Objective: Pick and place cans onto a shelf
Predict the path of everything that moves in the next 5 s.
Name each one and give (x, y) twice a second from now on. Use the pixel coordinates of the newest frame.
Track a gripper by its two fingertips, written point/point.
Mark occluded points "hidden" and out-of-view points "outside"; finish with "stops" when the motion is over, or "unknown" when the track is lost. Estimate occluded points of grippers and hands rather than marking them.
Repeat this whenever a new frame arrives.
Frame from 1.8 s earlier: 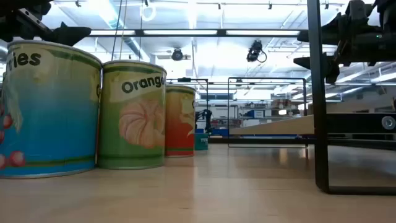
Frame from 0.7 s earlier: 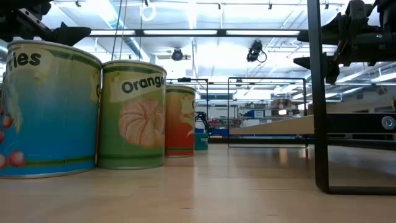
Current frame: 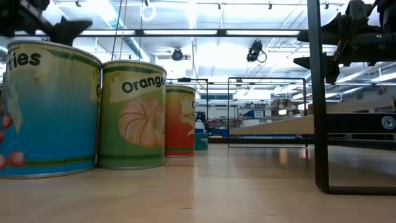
red and yellow can: (172, 121) (172, 121) (172, 121) (172, 121) (172, 121) (172, 121) (172, 121) (171, 121) (170, 121) (179, 100) (239, 81)
robot's left gripper: (94, 19)/outside outside outside (103, 5)/outside (111, 10)/outside (113, 16)/outside stops
robot's right gripper: (295, 40)/(293, 61) (298, 12)/(292, 37) (249, 17)/(253, 35) (208, 24)/(208, 41) (189, 62)/(183, 67) (185, 70)/(171, 69) (176, 85)/(164, 83) (177, 100)/(166, 95) (176, 102)/(168, 100) (185, 78)/(178, 78) (240, 64)/(233, 65)

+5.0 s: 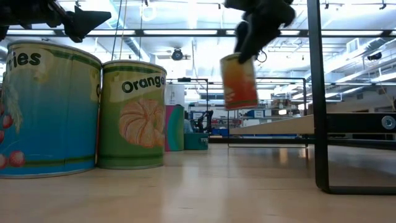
red and yellow can: (239, 81) (292, 98) (301, 106) stops
robot's left gripper: (112, 15)/outside (112, 15)/outside (112, 15)/outside (113, 16)/outside (113, 16)/outside (113, 16)/outside (113, 17)/outside (116, 33)/(92, 2) (107, 18)/outside (98, 16)/outside (93, 13)/outside
robot's right gripper: (240, 64)/(233, 65) (291, 82)/(286, 80) (301, 92)/(296, 89) (301, 94)/(296, 90) (285, 66)/(283, 67) (249, 65)/(245, 68) (208, 47)/(199, 59) (170, 59)/(165, 67) (124, 70)/(136, 74) (114, 84)/(133, 81) (108, 47)/(132, 56)

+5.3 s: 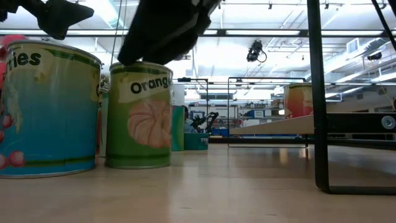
green oranges can: (139, 115) (139, 116) (141, 116) (176, 93) (224, 73) (248, 95) (249, 102) (249, 103) (268, 105) stops
robot's left gripper: (93, 13)/outside (93, 14)/outside (93, 15)/outside (93, 18)/outside (92, 20)/outside (92, 20)/outside (92, 20)/outside stops
robot's right gripper: (122, 66)/(140, 75) (132, 84)/(149, 89) (130, 106)/(147, 106) (168, 73)/(177, 75) (220, 68)/(230, 67) (239, 99)/(257, 96) (232, 84)/(251, 82) (228, 77)/(240, 75) (241, 90)/(259, 83) (263, 82)/(258, 75) (283, 84)/(272, 79)

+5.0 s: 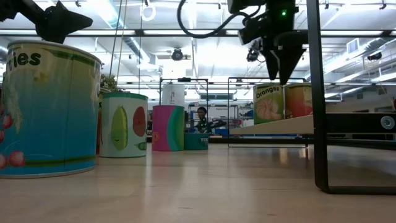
robot's left gripper: (92, 23)/outside (93, 28)/outside (93, 28)/outside (93, 28)/outside (93, 28)/outside (93, 28)/outside (93, 28)/outside (93, 28)/outside (94, 27)/outside (98, 36)/(71, 5) (98, 38)/(73, 11)
robot's right gripper: (283, 84)/(272, 79) (283, 86)/(275, 83) (277, 85)/(264, 82) (273, 86)/(267, 85) (271, 92)/(268, 91) (264, 87)/(265, 87) (259, 85)/(259, 85) (248, 84)/(251, 85) (222, 51)/(225, 55) (177, 20)/(184, 34) (131, 28)/(144, 48)

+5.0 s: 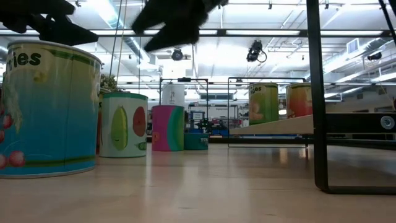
blue cherries can: (49, 110) (49, 110) (49, 110) (49, 110) (50, 110) (52, 108) (123, 65) (190, 36) (227, 32) (254, 47) (266, 78)
robot's left gripper: (98, 38)/(73, 11) (94, 38)/(65, 8) stops
robot's right gripper: (131, 28)/(144, 48) outside/(80, 33) (4, 31)/(58, 56) (24, 42)/(66, 59) (34, 71)/(72, 77) (36, 79)/(70, 84) (116, 34)/(129, 45) (212, 43)/(216, 38) (238, 27)/(239, 22) (248, 39)/(249, 40) (261, 67)/(270, 70)

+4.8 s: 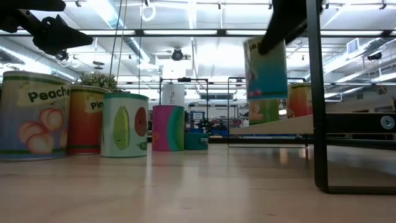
red and yellow can: (303, 106) (303, 106) (303, 106) (303, 106) (303, 106) (303, 106) (303, 106) (303, 106) (303, 106) (301, 105) (315, 96)
blue cherries can: (265, 68) (266, 93) (267, 96) (268, 100) stops
robot's right gripper: (260, 55)/(265, 58) (259, 81)/(270, 78) (257, 92)/(269, 90) (261, 85)/(272, 82) (274, 69)/(282, 65) (304, 74)/(311, 65) (299, 66)/(313, 67) (293, 82)/(307, 82) (293, 89)/(306, 89) (294, 97)/(303, 95) (312, 88)/(318, 92)

